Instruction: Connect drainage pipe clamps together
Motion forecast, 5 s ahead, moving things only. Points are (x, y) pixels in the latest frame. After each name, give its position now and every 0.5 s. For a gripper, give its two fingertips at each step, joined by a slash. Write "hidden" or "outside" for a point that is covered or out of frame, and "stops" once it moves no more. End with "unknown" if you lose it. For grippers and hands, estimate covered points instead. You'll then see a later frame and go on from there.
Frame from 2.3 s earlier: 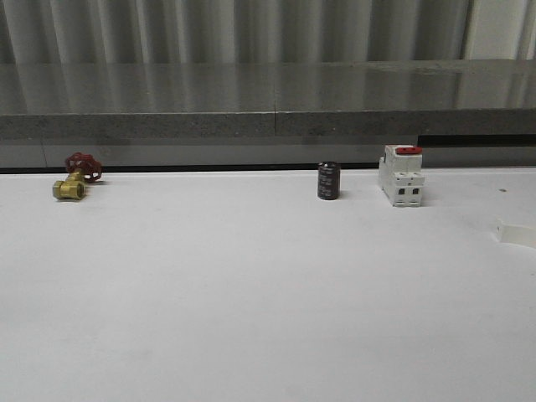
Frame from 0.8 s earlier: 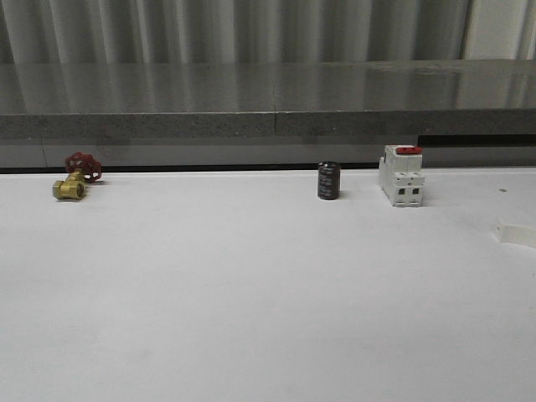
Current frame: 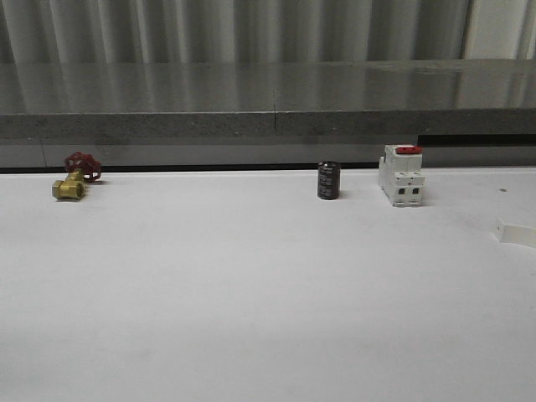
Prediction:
white half-ring pipe clamp: hidden hidden hidden hidden hidden (79, 219) (127, 242) (156, 257) stops
robot's left gripper: outside outside outside outside outside (38, 224)/(55, 223) (124, 250)/(139, 248) (113, 248)/(156, 245) (94, 113)/(111, 113) outside outside

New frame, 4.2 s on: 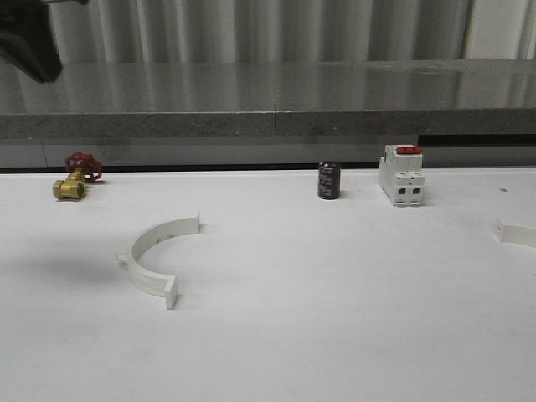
white half-ring pipe clamp: (519, 234) (519, 234) (519, 234) (519, 234) (519, 234) (519, 234) (519, 234) (519, 234) (519, 234) (517, 221) (494, 209)
robot's left gripper: (41, 68)/(43, 68) outside outside outside outside stops

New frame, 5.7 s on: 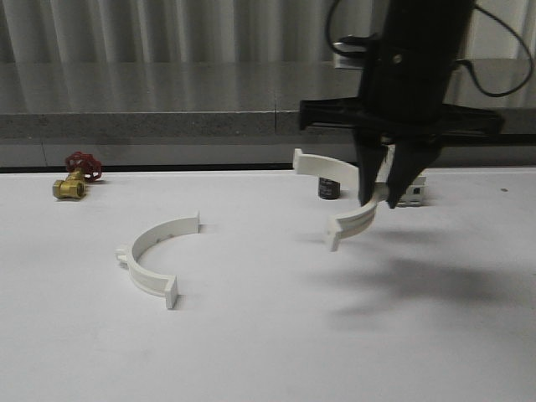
white half-ring pipe clamp: (343, 199) (250, 232) (230, 248) (217, 259) stops
robot's right gripper: (369, 201)/(391, 203) (267, 232)/(287, 233) (254, 254)/(273, 256) (240, 258)/(259, 261) (224, 249)/(268, 257) (260, 174)/(284, 171) (405, 98)/(405, 98) outside outside outside outside

